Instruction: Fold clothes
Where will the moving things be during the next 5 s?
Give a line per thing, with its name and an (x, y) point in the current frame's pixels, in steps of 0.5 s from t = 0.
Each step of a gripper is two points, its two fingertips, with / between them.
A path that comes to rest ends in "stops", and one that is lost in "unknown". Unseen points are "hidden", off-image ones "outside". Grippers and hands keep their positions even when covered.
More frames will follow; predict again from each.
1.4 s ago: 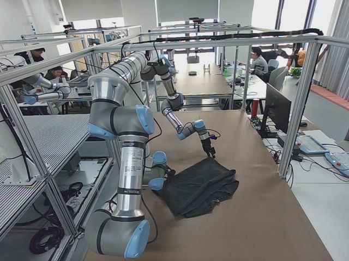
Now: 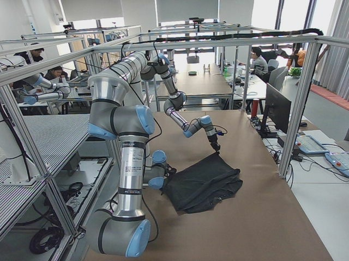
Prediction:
black garment: (203, 184) (208, 183) (214, 181) (219, 180) stops
left gripper: (165, 179)/(166, 180) (169, 175)/(171, 176) (174, 171)/(175, 172) (178, 166)/(179, 167) (178, 173)/(180, 173) (178, 181)/(182, 180) (183, 183)/(186, 182) (189, 186)/(190, 185) stops
right gripper: (218, 153)/(219, 153) (229, 155)/(230, 154) (240, 156)/(242, 155) (251, 157)/(253, 157) (248, 154)/(250, 154) (244, 152)/(245, 151) (241, 151)/(243, 150) (239, 150)/(241, 149) stops

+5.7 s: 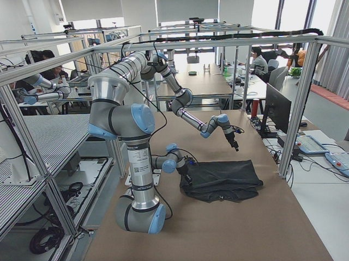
black garment: (219, 181) (218, 181) (215, 183) stops
left gripper: (191, 185)/(192, 184) (184, 188)/(186, 187) (180, 190)/(181, 189) (183, 191)/(184, 190) (197, 190)/(199, 189) (205, 192)/(207, 191) (211, 195)/(212, 194) (217, 198)/(218, 196) (223, 196)/(224, 195) (229, 193)/(230, 192) (235, 190)/(236, 189)
right gripper: (237, 151)/(239, 150) (237, 151)/(239, 150) (238, 151)/(239, 150) (237, 151)/(239, 150) (236, 150)/(238, 149) (234, 149)/(236, 148) (232, 148)/(234, 146) (230, 147)/(232, 145) stops

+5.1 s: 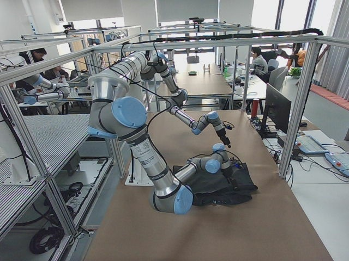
left gripper: (236, 189)/(237, 188) (232, 188)/(233, 187) (228, 187)/(230, 186) (221, 187)/(224, 186) (205, 190)/(208, 187) (188, 194)/(192, 189) (172, 197)/(178, 191) (174, 197)/(178, 192) (175, 196)/(178, 193) (175, 192)/(177, 190) (175, 189)/(176, 189)
right gripper: (229, 148)/(231, 147) (229, 148)/(231, 147) (229, 148)/(231, 146) (228, 147)/(231, 146) (228, 148)/(230, 146) (228, 148)/(230, 147) (228, 148)/(230, 147) (228, 148)/(230, 147) (227, 148)/(230, 147) (222, 147)/(227, 146) (211, 148)/(217, 147)

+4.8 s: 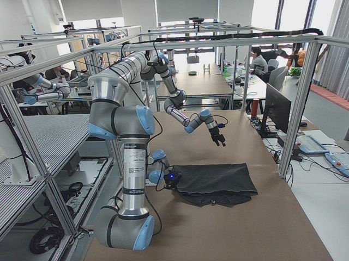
black garment: (213, 184) (212, 184) (212, 184) (212, 184) (212, 184) (213, 184) (215, 184) (217, 184) (222, 183) (226, 183) (230, 183)
left gripper: (176, 189)/(177, 189) (173, 189)/(174, 188) (172, 189)/(173, 188) (172, 189)/(173, 188) (172, 189)/(173, 188) (177, 185)/(178, 185) (182, 182)/(183, 181) (189, 179)/(190, 178) (210, 179)/(211, 178) (225, 182)/(228, 180) (235, 187)/(241, 183)
right gripper: (219, 146)/(225, 146) (193, 152)/(200, 150) (182, 158)/(187, 156) (173, 164)/(178, 163) (174, 165)/(176, 165) (179, 159)/(181, 159) (185, 153)/(186, 153) (191, 148)/(193, 147) (208, 149)/(209, 148) (220, 149)/(223, 149) (229, 149)/(234, 149)

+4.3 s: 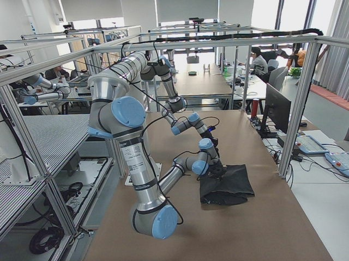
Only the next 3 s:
black garment: (224, 183) (228, 183) (232, 183) stops
left gripper: (220, 179)/(221, 178) (230, 184)/(234, 182) (241, 189)/(248, 185) (249, 194)/(258, 188) outside outside outside
right gripper: (216, 149)/(218, 148) (225, 149)/(229, 149) (234, 149)/(240, 149) (239, 147)/(247, 147) (226, 132)/(231, 131) (214, 117)/(216, 116) (208, 110)/(210, 109)

